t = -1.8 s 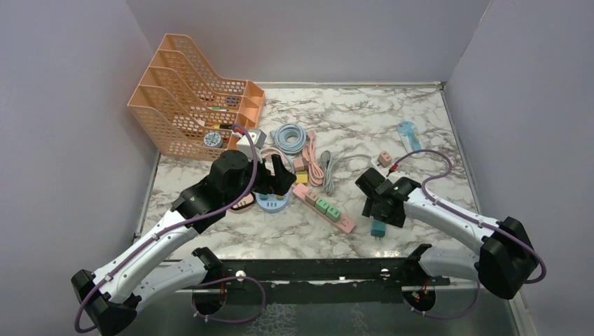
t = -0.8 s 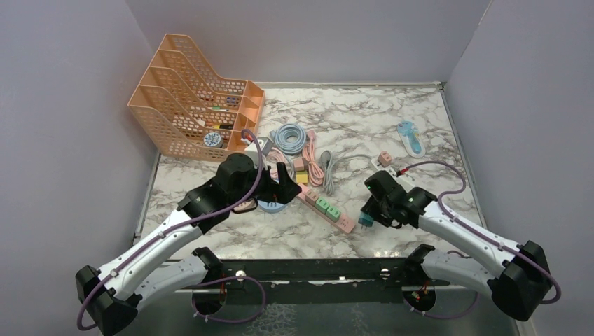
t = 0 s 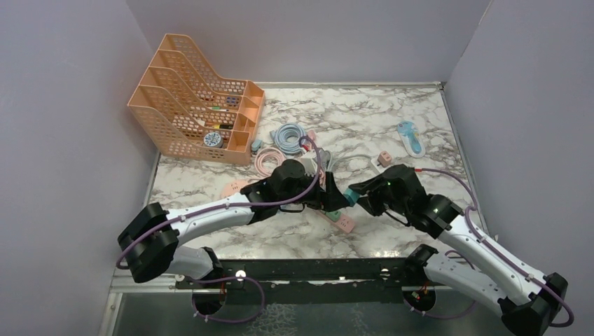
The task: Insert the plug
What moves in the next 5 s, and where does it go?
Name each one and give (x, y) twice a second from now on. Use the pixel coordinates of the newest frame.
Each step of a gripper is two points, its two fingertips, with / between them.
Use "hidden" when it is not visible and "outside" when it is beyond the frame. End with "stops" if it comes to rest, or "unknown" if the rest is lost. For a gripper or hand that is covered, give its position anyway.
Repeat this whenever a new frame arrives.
teal plug: (351, 197) (348, 191) (350, 199) (354, 220) (347, 226) (342, 227) (340, 220) (338, 217) (334, 214) (331, 197) (341, 196)
robot's left gripper: (334, 198)/(349, 202) (345, 197)/(351, 199) (347, 204)/(352, 207) (351, 223)/(352, 228) (348, 228)/(347, 234) (342, 230)/(342, 237) (340, 218)/(340, 224) (337, 221)/(336, 227) (334, 215)/(334, 222) (323, 196)/(329, 214) (268, 183)/(290, 192)
robot's right gripper: (352, 187)/(356, 198) (346, 185)/(351, 195) (349, 182)/(362, 188) (358, 208)/(366, 199) (355, 229)/(356, 219) (345, 229)/(347, 219) (340, 227)/(341, 220) (335, 221)/(336, 212) (333, 217)/(332, 210) (331, 205)/(333, 199) (337, 191)/(341, 185)

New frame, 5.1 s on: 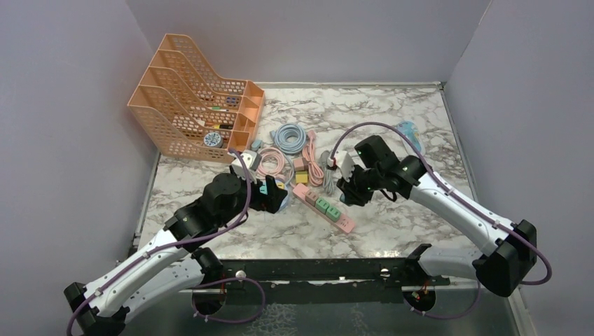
robot's left gripper: (264, 183)/(287, 191) (277, 194)/(292, 198) (297, 221)/(306, 220) (313, 217)/(316, 217) (325, 217)/(328, 216) (331, 213)/(333, 212) (321, 206)/(323, 206) (299, 181)/(301, 180) (279, 173)/(281, 172) (270, 169)/(272, 168) (265, 168)/(267, 167)
robot's right gripper: (346, 201)/(349, 194) (353, 214)/(355, 207) (353, 215)/(354, 207) (352, 214)/(354, 207) (352, 215)/(354, 208) (352, 214)/(355, 207) (351, 212)/(353, 205) (350, 214)/(353, 208) (350, 213)/(353, 207) (350, 214)/(353, 208) (348, 213)/(352, 201)

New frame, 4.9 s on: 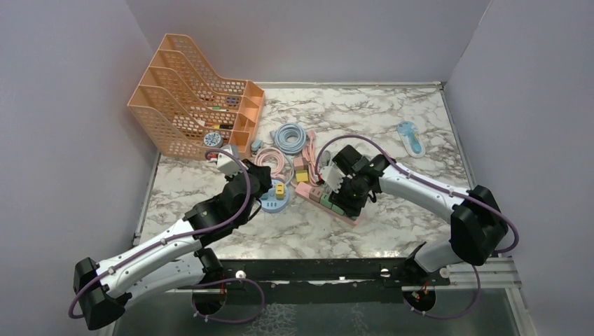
robot's left gripper: (266, 168)/(268, 167) (262, 168)/(265, 168) (261, 167)/(263, 166) (258, 162)/(260, 161) (253, 163)/(255, 162) (252, 172)/(268, 169) (282, 173)/(301, 174) (288, 166)/(307, 165) stops
robot's right gripper: (348, 215)/(352, 204) (350, 218)/(353, 204) (351, 215)/(353, 211) (352, 218)/(353, 212) (348, 221)/(353, 202) (338, 199)/(352, 176) (332, 190)/(357, 181) (334, 191)/(359, 187) (332, 198)/(356, 192) (331, 197)/(354, 191) (333, 194)/(356, 193)

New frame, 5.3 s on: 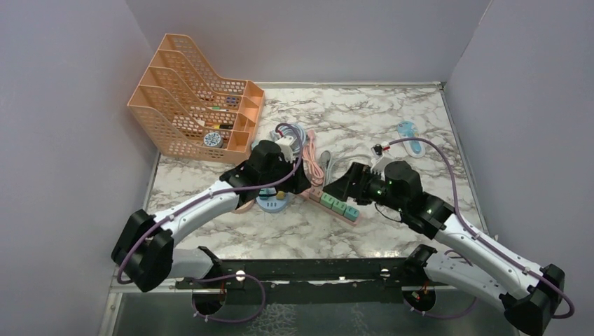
pink plug: hidden hidden hidden hidden (313, 203) (309, 210) (296, 207) (268, 191) hidden (226, 193) (227, 194)
robot's left gripper: (299, 180)/(310, 184) (310, 187)/(317, 194) (310, 190)/(317, 198) (301, 175)/(314, 193) (306, 200)/(309, 203) (305, 209)/(307, 211) (303, 208)/(305, 210) (261, 191)/(268, 191) (222, 180)/(230, 179) (224, 190)/(231, 188) (223, 192)/(230, 190)
robot's right gripper: (325, 187)/(342, 190) (316, 187)/(327, 189) (315, 190)/(317, 190) (317, 193)/(319, 191) (318, 202)/(318, 199) (314, 208)/(313, 205) (310, 210)/(310, 204) (324, 195)/(335, 190) (329, 199)/(341, 198) (335, 207)/(347, 207) (356, 199)/(371, 202)

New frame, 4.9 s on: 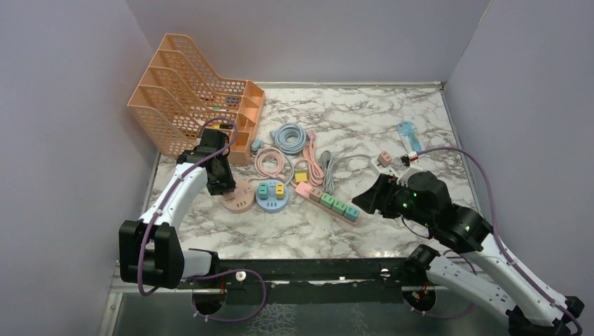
robot's left gripper: (224, 192)/(231, 190) (223, 193)/(230, 190) (222, 193)/(229, 190) (223, 194)/(230, 191) (224, 194)/(231, 191) (226, 196)/(232, 194) (226, 195)/(232, 192) (219, 194)/(234, 187) (224, 174)/(242, 169) (227, 173)/(248, 168) (227, 174)/(250, 166)
robot's right gripper: (354, 199)/(369, 202) (358, 201)/(374, 204) (359, 201)/(374, 205) (359, 201)/(374, 205) (359, 201)/(374, 205) (359, 201)/(374, 205) (358, 201)/(373, 206) (358, 199)/(374, 202) (332, 180)/(350, 178) (303, 175)/(319, 172) (295, 174)/(308, 172)

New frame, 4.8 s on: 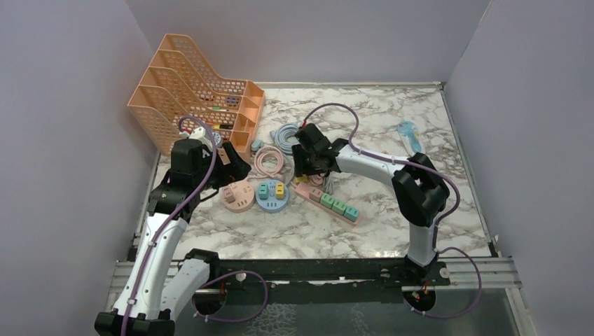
yellow plug: (302, 176) (302, 176) (302, 176) (293, 160) (279, 160) (272, 156) (270, 147) (274, 149) (274, 150) (270, 149) hidden
robot's left gripper: (227, 173)/(250, 166) (223, 171)/(248, 163) (220, 162)/(247, 156) (237, 164)/(259, 157) (254, 165)/(269, 156) (247, 155)/(260, 154) (256, 153)/(270, 151) (264, 149)/(276, 147) (271, 152)/(279, 150) (267, 153)/(273, 151) (250, 179)/(257, 176)
robot's right gripper: (296, 174)/(310, 172) (295, 175)/(308, 173) (296, 175)/(307, 172) (289, 151)/(299, 146) (275, 174)/(278, 164) (267, 149)/(274, 155) (268, 138)/(273, 150) (271, 146)/(277, 158) (271, 146)/(276, 158) (272, 143)/(284, 163) (320, 153)/(336, 165)

